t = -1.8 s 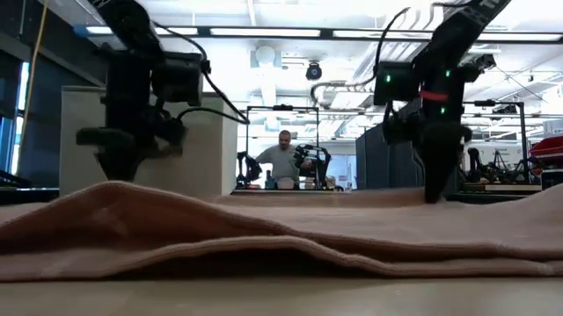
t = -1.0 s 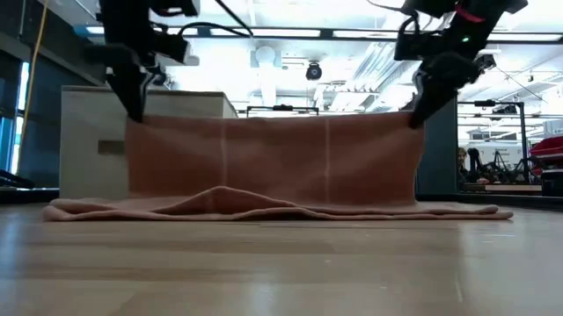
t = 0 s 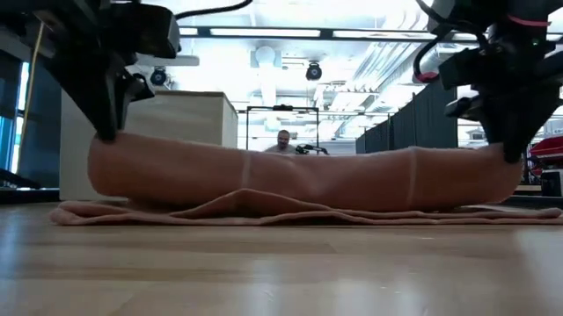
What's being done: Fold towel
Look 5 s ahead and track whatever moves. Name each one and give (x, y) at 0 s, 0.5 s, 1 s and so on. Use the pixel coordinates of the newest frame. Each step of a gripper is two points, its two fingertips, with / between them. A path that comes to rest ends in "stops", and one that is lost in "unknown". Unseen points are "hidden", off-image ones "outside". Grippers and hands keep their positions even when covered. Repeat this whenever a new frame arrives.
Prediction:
pink towel: (306, 186) (312, 202) (312, 202) (312, 202) (312, 202) (328, 203) (354, 176) (310, 170) (273, 176) (257, 190) (253, 193)
left gripper: (105, 140)/(112, 140) (116, 136)/(121, 131) (91, 167)/(103, 171) (29, 196)/(47, 193) (61, 196)/(73, 194) (86, 187)/(101, 191) (164, 196)/(169, 195) (195, 180)/(201, 176) (193, 181)/(199, 178) (170, 171)/(175, 169) (202, 131)/(207, 128)
right gripper: (508, 162)/(515, 162) (495, 129)/(501, 127) (449, 143)/(464, 149) (481, 173)/(507, 169) (476, 192)/(498, 190) (480, 197)/(487, 197) (418, 102)/(425, 103) (290, 88)/(297, 90) (234, 105)/(250, 108) (249, 62)/(262, 87) (304, 127)/(310, 138)

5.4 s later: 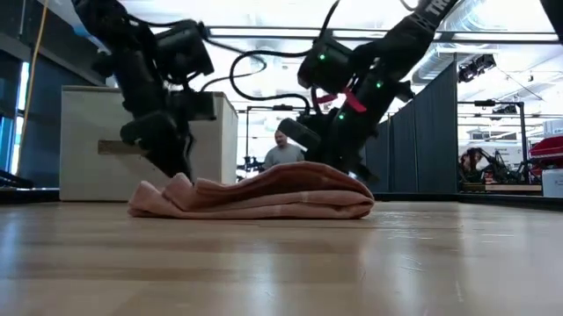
pink towel: (253, 193) (244, 194) (241, 196) (239, 199) (261, 201) (321, 202) (333, 203) (333, 203) (407, 203) (453, 202) (467, 200)
left gripper: (186, 188)/(193, 186) (177, 146)/(190, 113) (164, 127)/(182, 106) (150, 108)/(173, 99) (140, 98)/(161, 90) (133, 103)/(143, 79) (147, 105)/(152, 94) (163, 109)/(168, 105) stops
right gripper: (301, 187)/(311, 192) (296, 132)/(300, 137) (283, 143)/(288, 149) (271, 155)/(276, 161) (281, 169)/(287, 174) (325, 188)/(332, 190) (347, 153)/(353, 156) (305, 161)/(312, 165) (376, 187)/(386, 189) (427, 194)/(438, 195) (440, 193)/(450, 194)

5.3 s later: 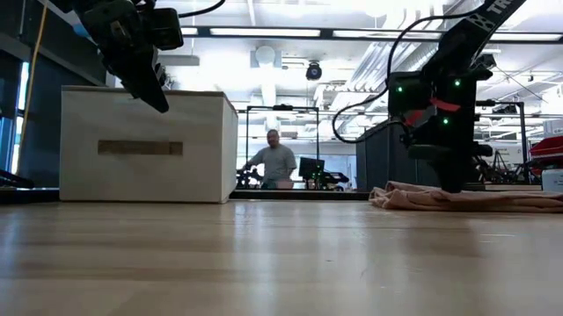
pink towel: (475, 199) (482, 201) (488, 203) (492, 205) (493, 205) (493, 205) (484, 177) (476, 148) (470, 125) hidden hidden
left gripper: (163, 113)/(168, 109) (167, 111)/(172, 108) (172, 110)/(176, 106) (183, 100)/(188, 96) (172, 95)/(185, 91) (155, 91)/(179, 88) (156, 91)/(180, 87) (157, 91)/(181, 87) stops
right gripper: (448, 192)/(457, 193) (466, 194)/(475, 194) (484, 195)/(494, 196) (486, 159)/(494, 159) (479, 166)/(490, 165) (471, 183)/(486, 182) (466, 136)/(479, 135) (461, 89)/(472, 89) (457, 51)/(466, 52) outside outside

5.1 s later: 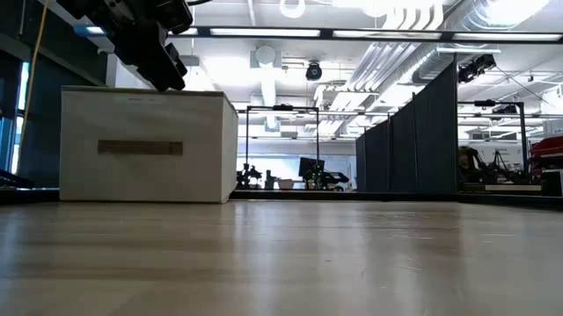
pink towel: hidden hidden hidden hidden hidden hidden hidden hidden hidden (486, 169) (471, 173)
dark gray folded towel: hidden hidden hidden hidden hidden (547, 215) (547, 215) (529, 212) (507, 209) (484, 206) (467, 203)
left gripper: (162, 91)/(182, 90) (173, 91)/(188, 76) (182, 91)/(193, 65) (184, 92)/(193, 65) (187, 96)/(194, 65) (189, 99)/(195, 66) (191, 99)/(196, 66) (192, 101)/(195, 68) (193, 102)/(194, 70) (193, 104)/(192, 72) (193, 106)/(193, 82)
right gripper: outside outside outside outside outside outside outside outside outside (469, 175)/(484, 176) (447, 174)/(459, 175)

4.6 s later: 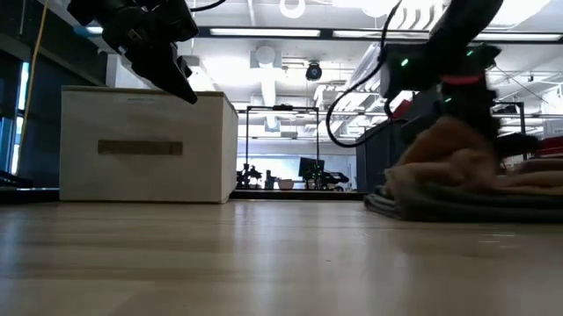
pink towel: (486, 169) (468, 174) (450, 180) (436, 184) stops
dark gray folded towel: (479, 205) (464, 203) (449, 200) (437, 197) stops
left gripper: (194, 104)/(192, 73) (193, 106)/(193, 84) (192, 108)/(194, 96) (191, 110)/(195, 105) (191, 109)/(195, 105) (190, 109)/(195, 105) (183, 111)/(187, 107) (186, 103)/(188, 79) (106, 72)/(135, 65) outside outside
right gripper: (469, 175)/(484, 176) (442, 173)/(453, 175) (414, 172)/(423, 174) (397, 172)/(403, 173) (421, 174)/(427, 175) (444, 177)/(451, 177) (423, 134)/(428, 135) (379, 96)/(384, 100) (428, 107)/(434, 111) (428, 97)/(433, 102) (428, 92)/(433, 97)

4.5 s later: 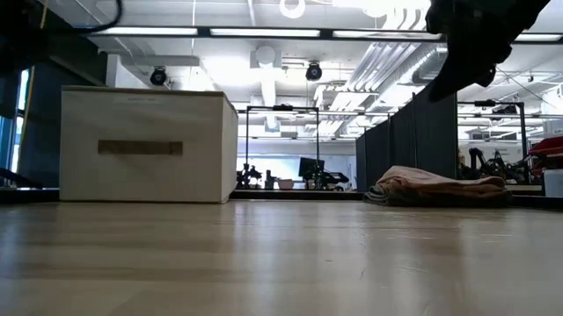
white checked towel: hidden hidden (312, 70) (251, 116) (148, 191) (148, 191) (152, 190) (187, 177) (287, 142) (387, 107) (283, 110)
left gripper: outside outside outside outside (128, 98)/(133, 95) (64, 122)/(71, 119) (28, 144)/(38, 140) (86, 141)/(95, 139) (140, 135)/(147, 131) (194, 128)/(200, 124) (179, 140)/(184, 137)
right gripper: (428, 97)/(433, 102) (428, 92)/(433, 97) (428, 87)/(433, 92) (428, 83)/(433, 88) (429, 80)/(435, 84) (390, 147)/(396, 154) (341, 174)/(348, 190) (334, 85)/(342, 85) outside outside outside

